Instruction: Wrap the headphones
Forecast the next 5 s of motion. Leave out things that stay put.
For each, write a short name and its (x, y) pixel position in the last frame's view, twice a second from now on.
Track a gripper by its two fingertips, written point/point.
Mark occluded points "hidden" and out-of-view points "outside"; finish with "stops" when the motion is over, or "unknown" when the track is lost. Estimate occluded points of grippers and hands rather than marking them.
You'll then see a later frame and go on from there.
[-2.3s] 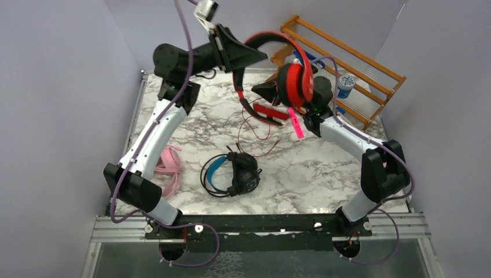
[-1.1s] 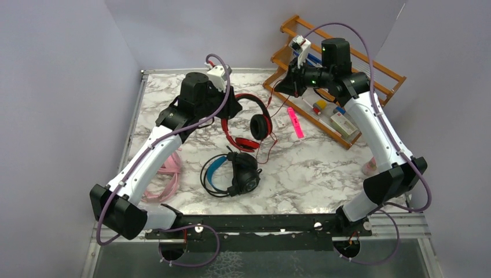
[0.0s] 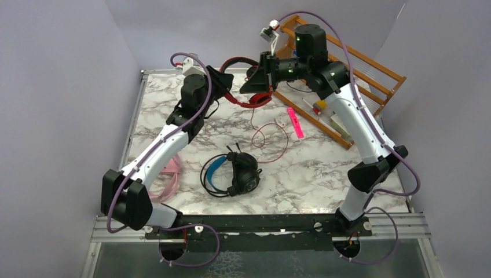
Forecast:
red and black headphones: (249, 84) (249, 67) (249, 50) (244, 49) (238, 51) (248, 79) (256, 103) (253, 106) (249, 98) (252, 85) (253, 75)
robot's left gripper: (226, 78)/(231, 75) (234, 67)/(238, 62) (230, 55)/(230, 49) (236, 48)/(235, 42) (208, 37)/(208, 33) (234, 59)/(234, 58) (253, 84)/(254, 86) (238, 91)/(244, 92) (230, 85)/(236, 84) (232, 77)/(237, 74) (237, 76)/(241, 72)
robot's right gripper: (241, 90)/(241, 90) (222, 111)/(222, 111) (233, 130)/(234, 130) (246, 124)/(246, 124) (281, 113)/(281, 113) (271, 90)/(271, 90) (268, 82)/(268, 82) (274, 82)/(274, 82) (263, 91)/(263, 91) (253, 86)/(253, 86) (220, 91)/(220, 91)

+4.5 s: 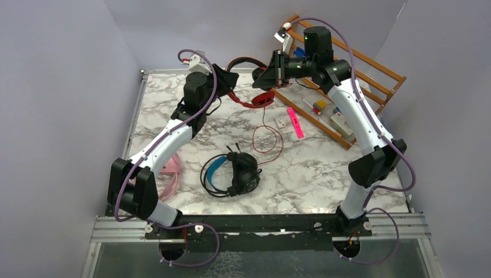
red and black headphones: (252, 84) (253, 75) (254, 65) (256, 63) (257, 67) (259, 70) (253, 60) (250, 54) (252, 53) (249, 55) (248, 57)
robot's left gripper: (232, 77)/(238, 74) (237, 76)/(241, 72) (239, 69)/(241, 64) (240, 63)/(242, 58) (241, 66)/(243, 61) (241, 70)/(243, 66) (227, 59)/(228, 54) (229, 58)/(230, 54) (235, 60)/(235, 55) (222, 68)/(226, 58) (224, 73)/(229, 64)
robot's right gripper: (252, 86)/(253, 86) (219, 91)/(219, 91) (216, 105)/(216, 105) (214, 91)/(214, 91) (220, 89)/(220, 89) (227, 85)/(227, 85) (249, 99)/(255, 101) (251, 77)/(255, 81) (248, 74)/(250, 77) (246, 76)/(248, 78) (246, 81)/(247, 83)

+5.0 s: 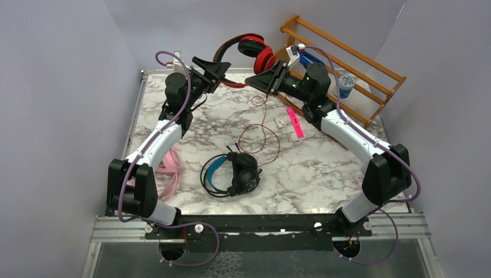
red and black headphones: (248, 57) (241, 48) (235, 39) (232, 30) (230, 24) (224, 17) (211, 9) (205, 17) (222, 58) (236, 85) (245, 103)
robot's left gripper: (224, 73)/(229, 64) (222, 70)/(224, 67) (216, 51)/(217, 46) (212, 37)/(211, 32) (211, 34)/(210, 28) (209, 30)/(207, 24) (194, 19)/(193, 13) (184, 25)/(186, 20) (201, 59)/(206, 56) (216, 81)/(222, 81) (228, 93)/(233, 94)
robot's right gripper: (246, 81)/(247, 82) (248, 102)/(255, 102) (267, 101)/(278, 94) (254, 94)/(263, 82) (238, 91)/(245, 79) (227, 91)/(229, 88) (223, 101)/(223, 101) (226, 116)/(226, 115) (231, 123)/(231, 123) (244, 96)/(244, 96) (260, 77)/(261, 76)

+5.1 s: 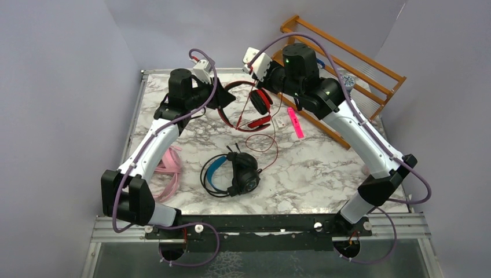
red and black headphones: (247, 107) (250, 113) (253, 103) (257, 76) (257, 54) (254, 40) (245, 41) (241, 62) (247, 89) (251, 101) (258, 107)
robot's left gripper: (230, 96)/(235, 97) (236, 100)/(239, 102) (239, 92)/(242, 93) (236, 69)/(239, 68) (235, 47)/(238, 45) (228, 35)/(233, 32) (221, 40)/(226, 37) (220, 62)/(226, 61) (228, 79)/(234, 80) (237, 89)/(242, 91) (245, 93)/(249, 95)
robot's right gripper: (260, 74)/(261, 73) (261, 71)/(261, 69) (244, 92)/(246, 89) (238, 102)/(241, 99) (241, 113)/(241, 112) (244, 133)/(244, 133) (239, 143)/(239, 143) (258, 120)/(258, 120) (270, 69)/(271, 69) (274, 62)/(275, 61) (258, 83)/(258, 83)

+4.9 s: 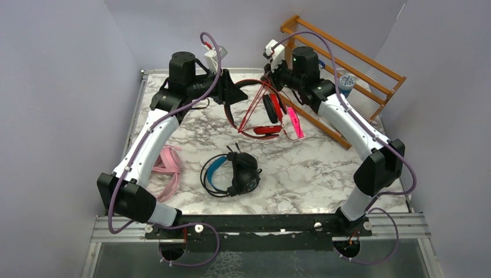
red and black headphones: (257, 109) (263, 96) (267, 75) (263, 47) (254, 44) (243, 58) (245, 95) (255, 119) (263, 122) (268, 100) (269, 76)
robot's left gripper: (244, 94)/(248, 96) (248, 82)/(251, 82) (248, 67)/(251, 66) (241, 49)/(245, 47) (226, 40)/(231, 37) (215, 56)/(220, 53) (227, 86)/(232, 86) (241, 106)/(245, 108) (252, 108)/(254, 111) (252, 86)/(255, 88) (246, 67)/(250, 68)
robot's right gripper: (262, 78)/(262, 78) (244, 92)/(244, 92) (241, 115)/(242, 115) (244, 134)/(244, 134) (252, 145)/(252, 145) (260, 140)/(261, 140) (281, 89)/(281, 89) (284, 67)/(285, 66) (261, 97)/(262, 96) (254, 110)/(254, 110) (255, 104)/(255, 103)

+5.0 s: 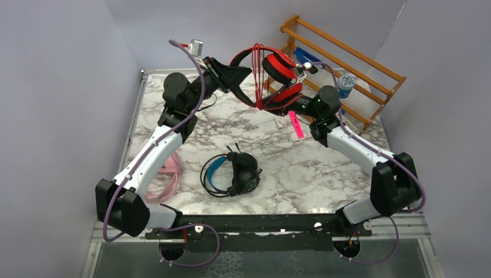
red and black headphones: (269, 76) (263, 62) (262, 69) (263, 72) (264, 73) (265, 76) (264, 80) (265, 83) (265, 86) (267, 88) (268, 90)
robot's left gripper: (246, 67)/(250, 67) (241, 59)/(244, 58) (241, 73)/(244, 70) (241, 76)/(245, 73) (243, 78)/(246, 74) (245, 82)/(247, 78) (244, 86)/(247, 82) (245, 91)/(247, 87) (246, 93)/(249, 89) stops
robot's right gripper: (255, 104)/(255, 103) (258, 101)/(258, 101) (279, 98)/(287, 94) (268, 97)/(272, 88) (261, 88)/(263, 77) (256, 88)/(259, 74) (251, 82)/(255, 69) (248, 86)/(251, 72) (246, 99)/(247, 85) (234, 101)/(235, 85) (229, 102)/(230, 87)

